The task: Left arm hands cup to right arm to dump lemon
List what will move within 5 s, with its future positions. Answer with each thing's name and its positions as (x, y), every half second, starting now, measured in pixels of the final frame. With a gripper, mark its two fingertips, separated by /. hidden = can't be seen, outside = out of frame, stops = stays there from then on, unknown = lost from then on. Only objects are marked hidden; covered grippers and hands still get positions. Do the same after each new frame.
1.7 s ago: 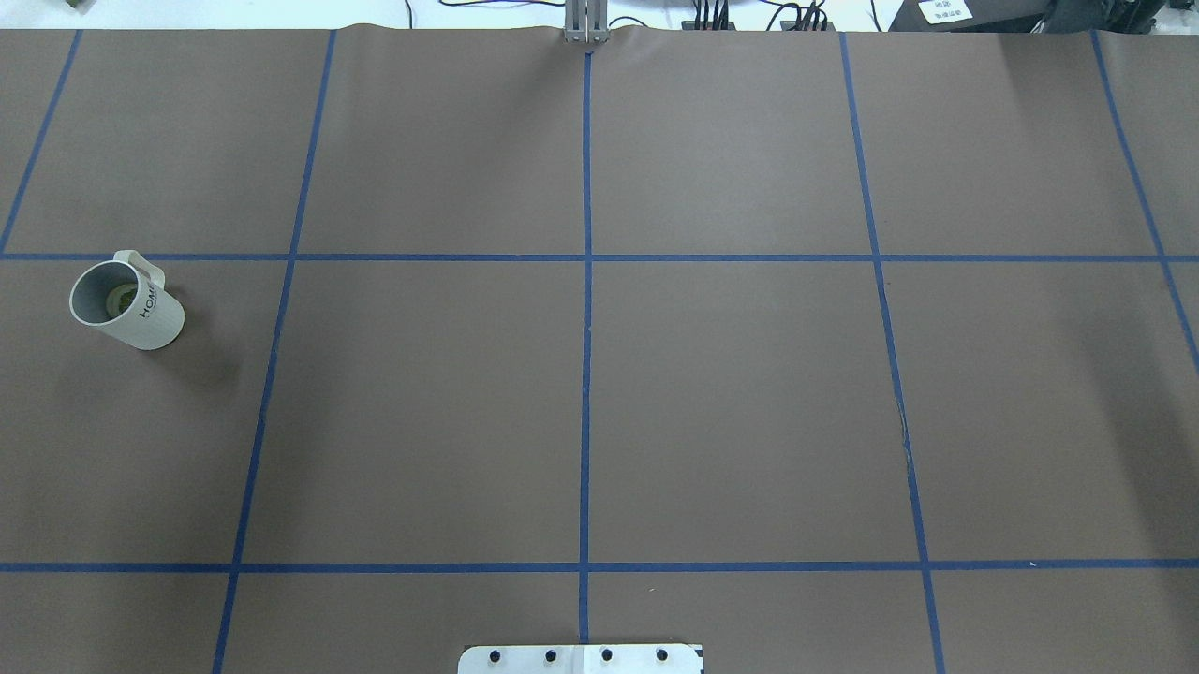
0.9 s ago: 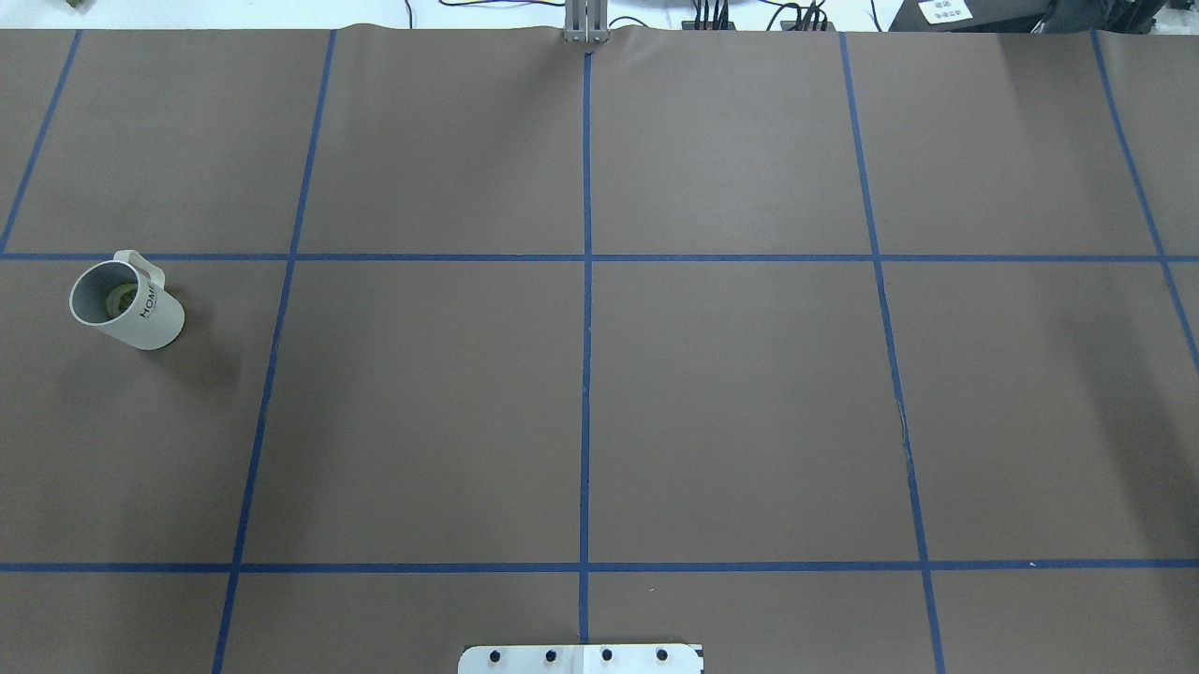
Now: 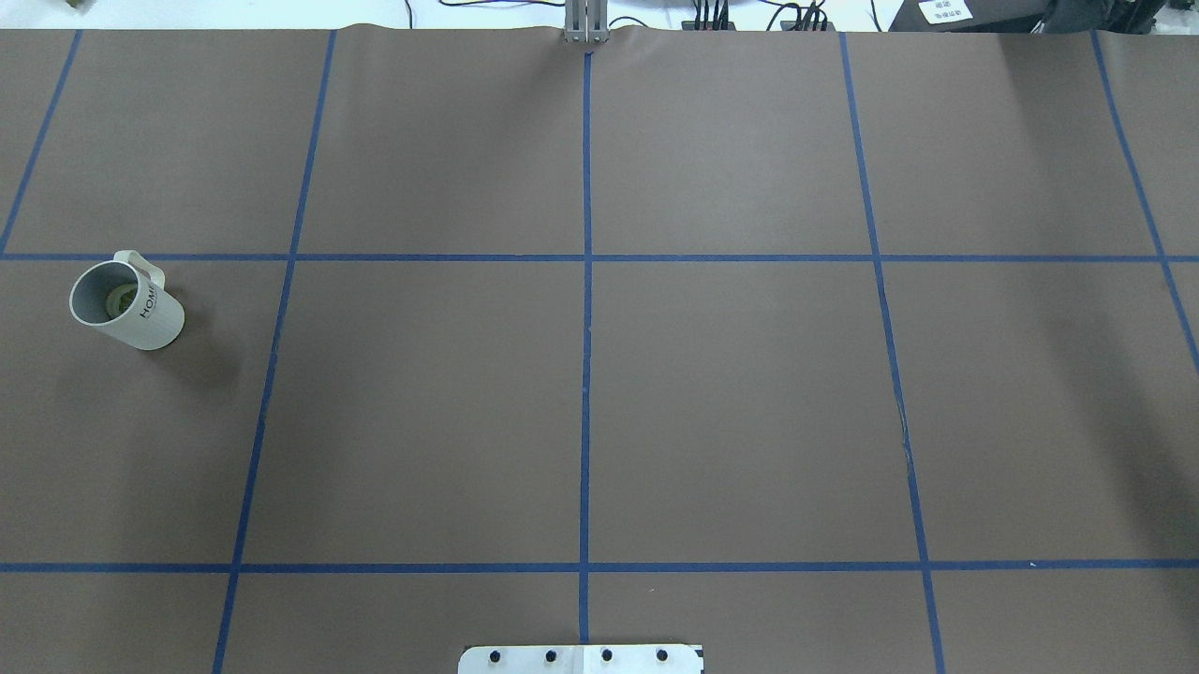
white mug: (127, 305) (127, 305) (127, 305) (127, 305) (127, 305) (127, 305) (127, 305) (128, 305) (134, 305) (134, 303) (160, 288)
yellow-green lemon slice: (122, 300) (122, 300) (122, 300) (122, 300) (122, 300) (122, 300) (122, 300) (123, 300) (126, 301) (126, 299) (153, 284)
robot's left gripper: outside outside outside outside outside/(40, 251) (14, 262)/(83, 266) (47, 271)/(93, 276) (77, 282)/(99, 284) (84, 288)/(93, 289) (86, 290)/(89, 290) (108, 282)/(110, 282)
robot's right gripper: outside outside outside (1140, 180)/outside (1130, 182)/(1193, 152) (1123, 178)/(1185, 149) (1120, 178)/(1182, 149) (1118, 179)/(1180, 150) (1118, 179)/(1180, 150) (1117, 180)/(1179, 150) (1085, 146)/(1144, 110)

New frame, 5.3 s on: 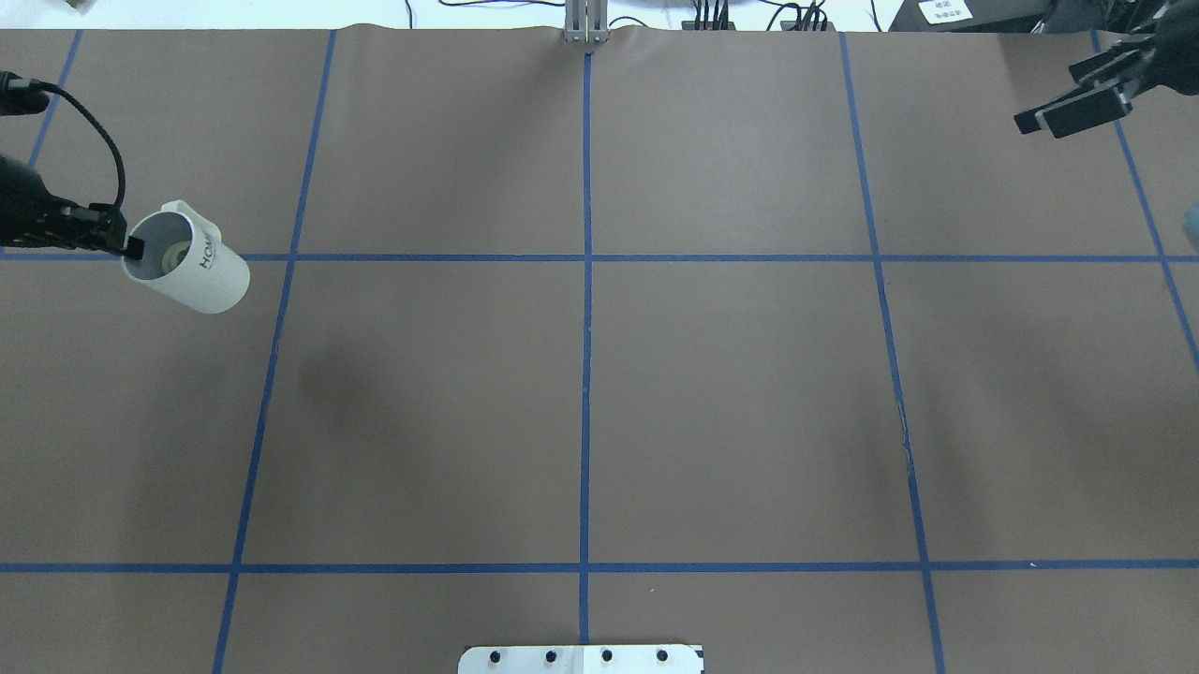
white mug: (185, 260) (267, 180) (359, 100) (451, 72) (498, 83) (539, 100) (558, 115) (573, 129) (585, 136) (591, 142) (591, 146)
yellow-green lemon slice: (178, 257) (253, 178) hidden hidden hidden (530, 101) (542, 114) (556, 129) (568, 139) (576, 147) (578, 154)
robot's left gripper: (136, 250)/(139, 250) (226, 167)/(229, 166) (338, 88)/(341, 86) (422, 87)/(425, 85) (471, 100)/(474, 97) (492, 116)/(495, 114) (505, 131)/(508, 129) (516, 139)/(519, 137) (532, 147)/(535, 144) (539, 158)/(542, 156) (539, 162)/(542, 159)
robot's right gripper: (1018, 122)/(1069, 76) (874, 117)/(926, 60) (713, 160)/(769, 101) (591, 187)/(652, 128) (572, 185)/(634, 124) (568, 188)/(626, 121) stops

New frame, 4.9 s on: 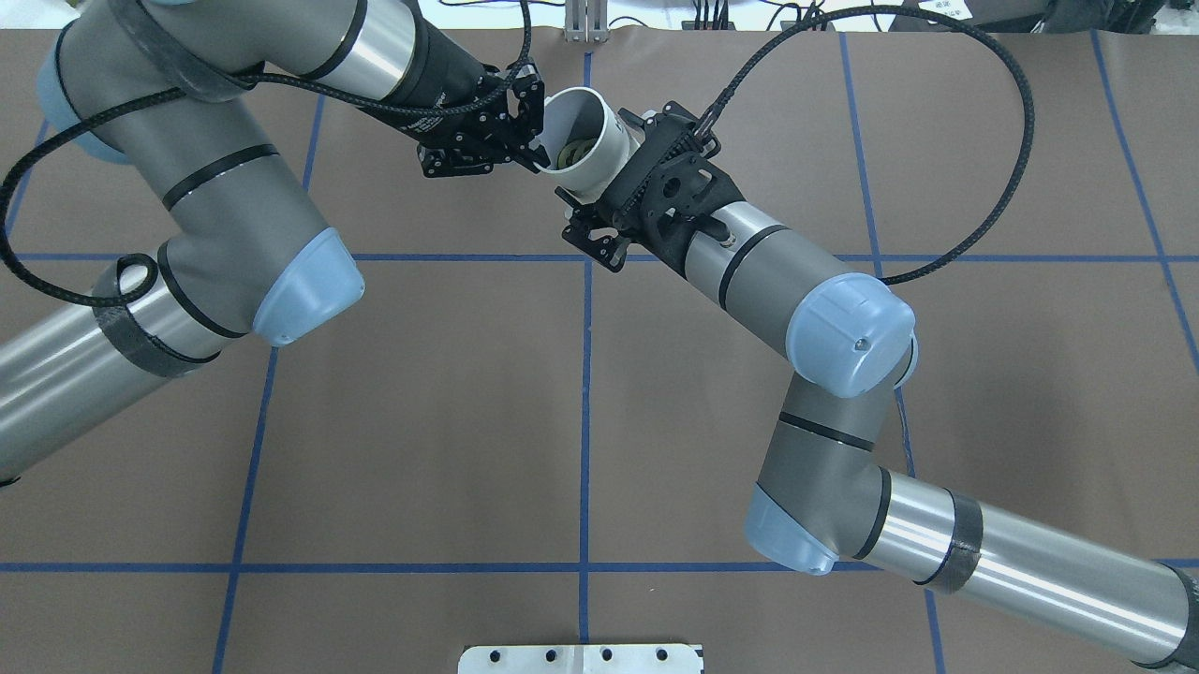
white mug: (590, 146) (593, 147) (599, 150) (598, 151) (601, 150) (671, 114) (781, 78) (915, 83) (1056, 154) (1171, 234) hidden
robot's left gripper: (538, 161)/(541, 159) (543, 162)/(546, 160) (548, 166)/(551, 164) (533, 177)/(563, 156) (477, 170)/(550, 118) (324, 151)/(393, 113) (161, 172)/(229, 162) outside/(59, 186) outside outside outside
robot's right gripper: (563, 190)/(620, 119) (565, 190)/(622, 119) (565, 190)/(622, 120) (568, 187)/(619, 125) (573, 184)/(625, 122) (631, 145)/(692, 98) (741, 91)/(807, 55) (861, 95)/(930, 70) (1005, 154)/(1071, 141) (1167, 226)/outside outside

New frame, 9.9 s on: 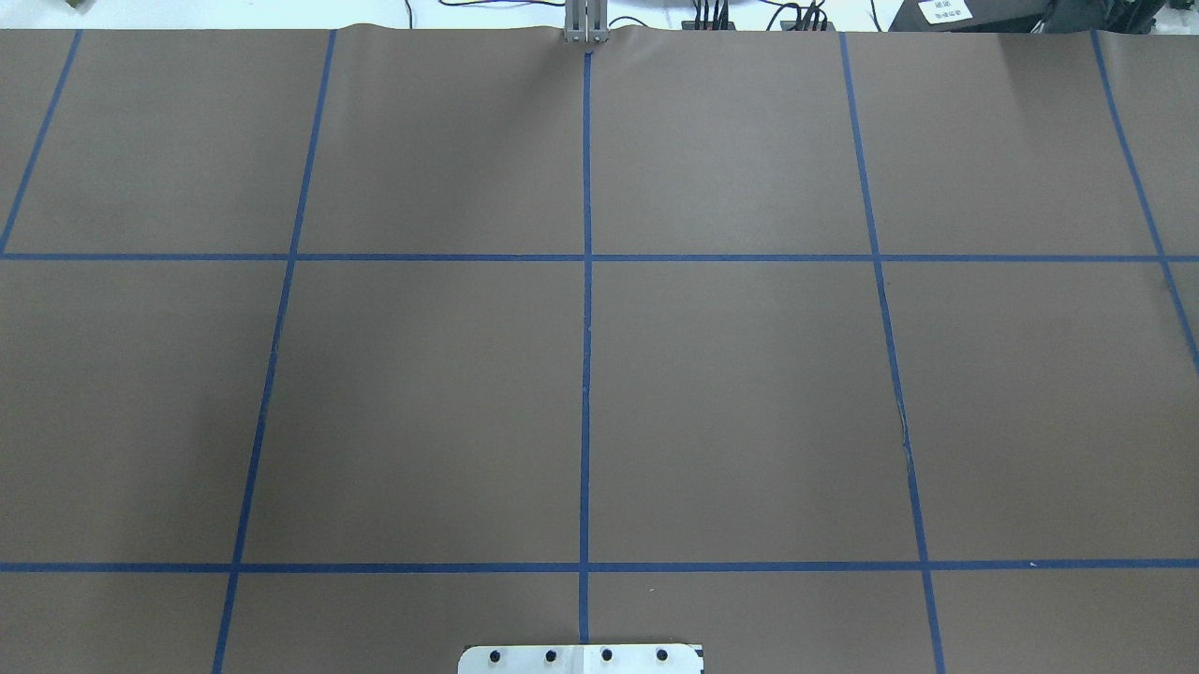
white mug: hidden hidden hidden hidden hidden (1111, 139) (912, 127) (724, 115) (647, 99) (607, 97) (588, 103)
robot's left gripper: outside outside outside outside outside outside outside/(10, 160) (63, 135)/(138, 118) (256, 137)/(330, 99) (361, 114)/(436, 66) (408, 121)/(483, 74)
robot's right gripper: outside outside outside outside outside (1102, 112)/(1161, 73) (838, 117)/(897, 81) (682, 137)/(743, 102) (601, 117)/(663, 84) (571, 119)/(633, 86) (563, 126)/(619, 81)

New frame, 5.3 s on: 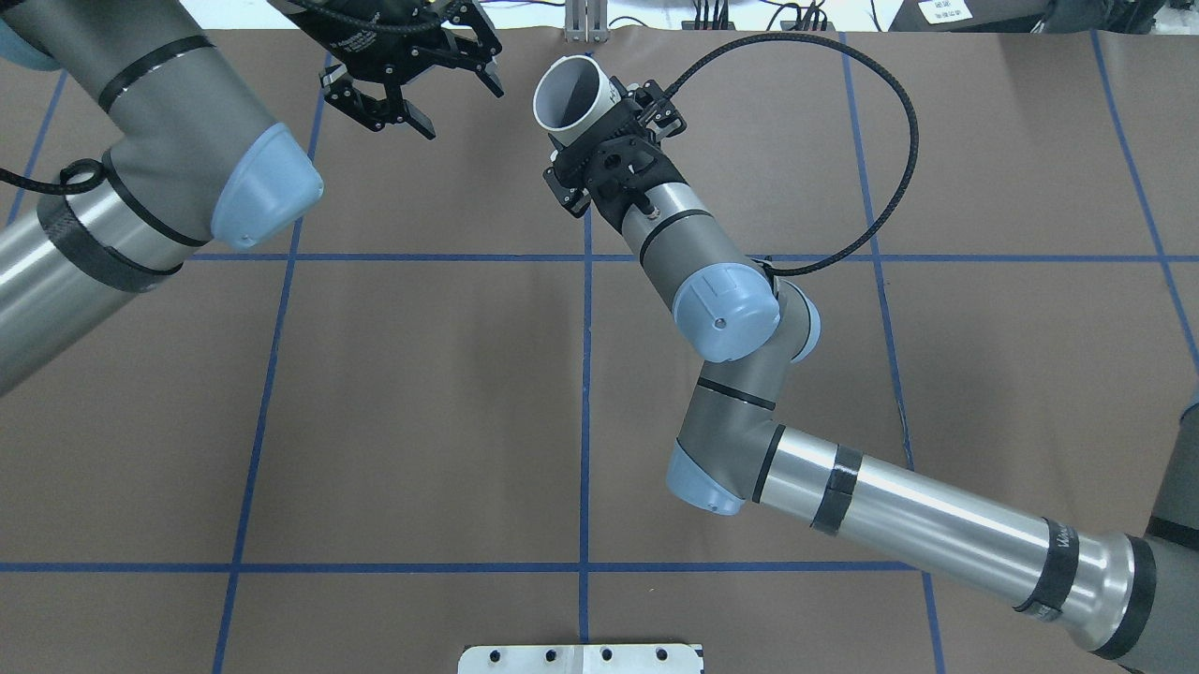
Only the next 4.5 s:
white mug: (579, 107) (563, 119) (558, 116) stops
robot's left gripper: (431, 130)/(498, 90) (464, 132)/(508, 107) (471, 133)/(514, 107) (477, 130)/(520, 103) (489, 126)/(526, 103) (498, 134)/(530, 114) (500, 137)/(531, 118) (503, 139)/(531, 123) stops
robot's right gripper: (555, 135)/(609, 87) (538, 148)/(593, 99) (529, 145)/(588, 99) stops

